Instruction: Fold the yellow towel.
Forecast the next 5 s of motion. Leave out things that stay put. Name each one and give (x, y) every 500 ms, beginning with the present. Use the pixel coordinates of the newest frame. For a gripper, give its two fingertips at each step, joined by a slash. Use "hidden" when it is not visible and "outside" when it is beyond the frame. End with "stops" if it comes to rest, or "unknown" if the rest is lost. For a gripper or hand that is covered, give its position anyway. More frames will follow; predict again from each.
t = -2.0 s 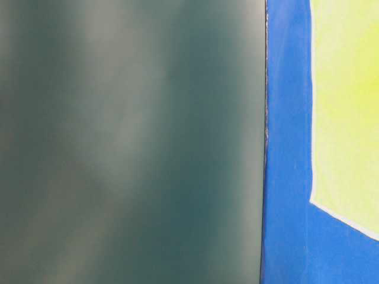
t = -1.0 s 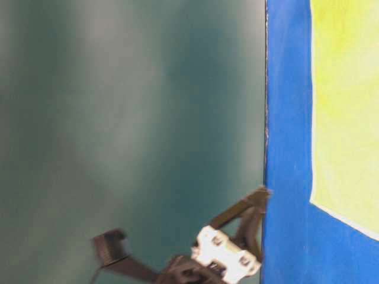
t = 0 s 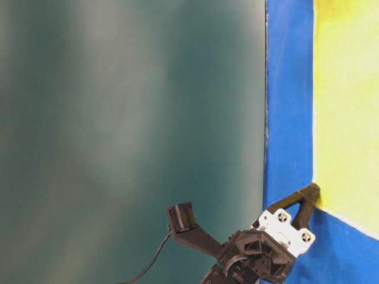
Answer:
yellow towel: (352, 109) (331, 110) (346, 109) (369, 122) (370, 127) (370, 127) (370, 127) (370, 127) (369, 127) (347, 109) (319, 85)
robot's left gripper: (307, 190)/(309, 188) (255, 183)/(258, 181) (289, 185)/(292, 185) (372, 212)/outside outside (362, 202)/outside (303, 195)/(333, 199) (343, 192)/outside (374, 207)/outside (265, 205)/(269, 207) (225, 180)/(228, 183)

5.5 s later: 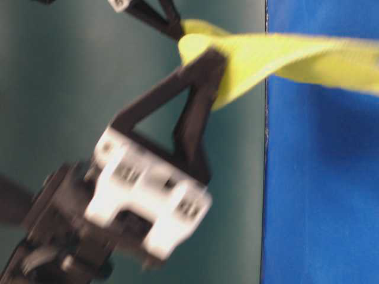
yellow towel: (290, 62) (299, 33) (276, 5) (317, 50) (336, 71) (342, 92) (343, 98) stops
robot's left gripper: (209, 42)/(213, 41) outside outside (367, 4)/outside outside (376, 116)/outside (262, 195)/(285, 216) (198, 276)/outside outside (189, 239)/(195, 246) (243, 158)/(256, 142)
robot's right gripper: (177, 42)/(178, 36) (178, 64)/(179, 57) (183, 14)/(184, 8) (227, 82)/(227, 76) (244, 116)/(242, 108) (245, 124)/(239, 104) (200, 79)/(200, 65) outside outside (200, 5)/(200, 1) (285, 66)/(270, 53)

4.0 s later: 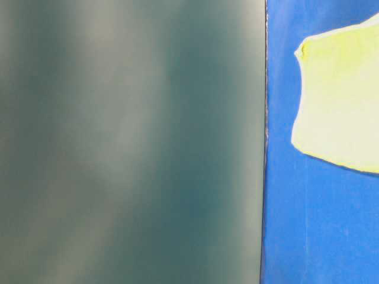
yellow towel: (343, 98) (343, 98) (343, 98) (341, 97) (331, 93) (321, 89) (339, 83) (351, 81) (355, 84) (359, 87) (361, 89)
robot's left gripper: outside (190, 235)/(196, 240) (244, 157)/(257, 141) (287, 141)/(298, 130) (284, 137)/(287, 134) (256, 133)/(259, 130) (299, 151)/(305, 150) outside (373, 157)/outside (295, 194)/(336, 220) outside
robot's right gripper: outside (204, 8)/(203, 3) (286, 66)/(272, 54) (317, 73)/(305, 63) (307, 58)/(299, 53) (273, 49)/(267, 43) (303, 38)/(296, 36) (367, 16)/(354, 18) outside/(350, 29) outside/(282, 11) outside

